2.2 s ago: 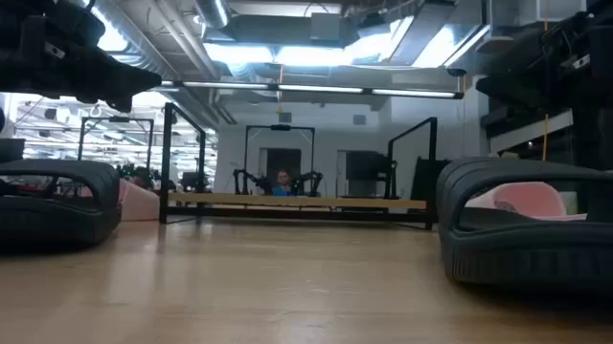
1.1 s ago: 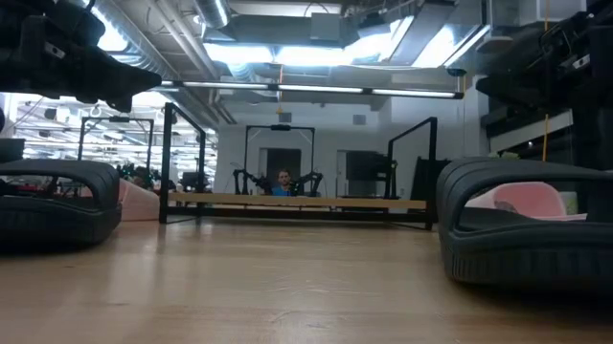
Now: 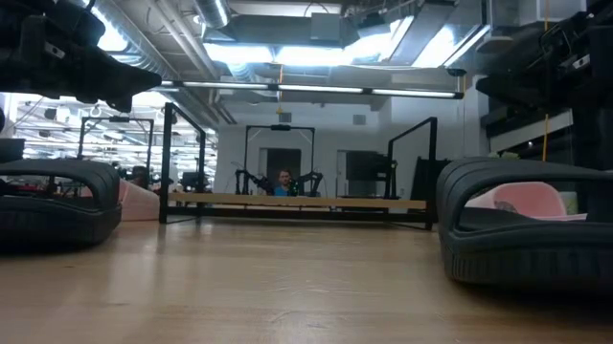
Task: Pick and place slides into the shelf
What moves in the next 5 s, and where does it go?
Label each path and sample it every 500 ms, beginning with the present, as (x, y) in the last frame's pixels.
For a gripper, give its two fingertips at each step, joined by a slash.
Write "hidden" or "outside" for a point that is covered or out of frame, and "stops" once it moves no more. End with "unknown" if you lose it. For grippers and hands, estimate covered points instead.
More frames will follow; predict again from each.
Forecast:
robot's left gripper: (160, 82)/(160, 82) (160, 82)/(160, 82) (160, 82)/(160, 82) (160, 82)/(160, 82) (160, 82)/(160, 82) (160, 82)/(160, 82) (160, 82)/(160, 82) (160, 82)/(160, 82) (160, 82)/(160, 82) (160, 81)/(160, 81) (146, 66)/(146, 66)

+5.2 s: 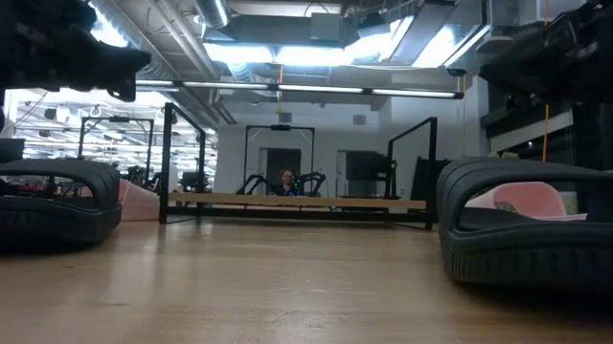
robot's left gripper: (150, 58)/(150, 58) (153, 49)/(153, 49) (156, 40)/(156, 40) (164, 20)/(164, 20) (170, 47)/(170, 47) (176, 47)/(176, 47) (176, 46)/(176, 46) (177, 46)/(177, 46) (177, 47)/(177, 47) (177, 47)/(177, 47) (175, 60)/(175, 60)
robot's right gripper: (483, 68)/(481, 70) (489, 52)/(489, 53) (466, 65)/(466, 65) (467, 63)/(467, 63) (468, 74)/(468, 74) (484, 100)/(483, 100) (503, 109)/(502, 109) (538, 118)/(538, 118) (523, 131)/(521, 131) (525, 147)/(515, 144) (530, 164)/(515, 157)

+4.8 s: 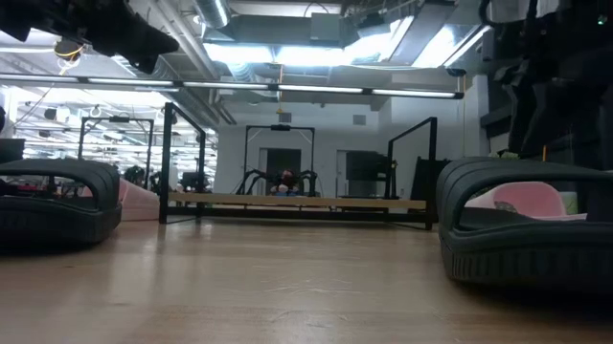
pink slide sandal: (525, 208) (525, 208) (524, 208) (526, 195) (530, 173) (535, 150) (499, 114) (437, 68) (376, 39) (325, 52) (282, 81)
robot's left gripper: (177, 49)/(177, 49) (174, 63)/(174, 63) (174, 63)/(174, 63) (173, 66)/(173, 66) stops
robot's right gripper: (529, 157)/(514, 151) (529, 178)/(513, 168) (521, 196)/(507, 184) (513, 196)/(507, 190) (511, 194)/(510, 193) (500, 152)/(499, 151) (487, 104)/(487, 104) (424, 41)/(423, 41) (362, 34)/(362, 34) (318, 51)/(318, 50) (276, 58)/(276, 58)

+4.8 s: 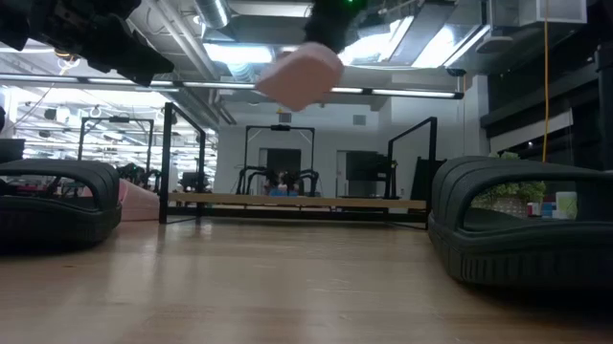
pink slide sandal: (300, 76) (255, 88) (236, 113) (238, 115) (232, 134) (228, 155) (223, 156) (222, 159) (225, 170) stops
robot's right gripper: (293, 59)/(293, 59) (257, 74)/(257, 74) (242, 97)/(242, 96) (244, 98)/(244, 98) (240, 128)/(240, 128) (235, 138)/(236, 137) (228, 137)/(228, 137) (230, 139)/(231, 139) (230, 153)/(230, 152) (227, 154)/(228, 152) (224, 152)/(227, 150)

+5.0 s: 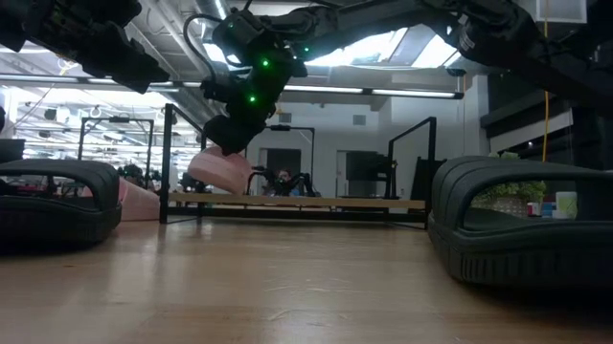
robot's right gripper: (224, 152)/(227, 150) (220, 154)/(229, 147) (219, 152)/(228, 145) (218, 140)/(226, 132) (247, 103)/(252, 98) (258, 98)/(258, 98) (259, 160)/(259, 160) (238, 162)/(238, 162) (232, 163)/(232, 163) (230, 161)/(230, 161) (231, 167)/(231, 167)

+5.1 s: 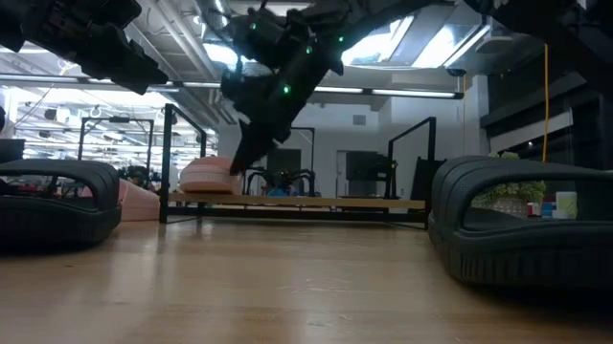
robot's left gripper: (165, 81)/(165, 81) (165, 81)/(165, 81) (165, 81)/(165, 81) (165, 81)/(165, 81) (165, 81)/(165, 81) (165, 81)/(165, 81) (166, 70)/(166, 70) (165, 59)/(165, 59) (168, 63)/(168, 63) (160, 42)/(160, 42) (153, 69)/(153, 69)
robot's right gripper: (231, 174)/(231, 174) (217, 170)/(217, 170) (215, 168)/(215, 168) (220, 169)/(220, 169) (216, 166)/(216, 166) (212, 158)/(212, 158) (251, 75)/(251, 75) (291, 58)/(291, 58) (319, 40)/(319, 40) (346, 58)/(346, 58) (346, 51)/(345, 51)

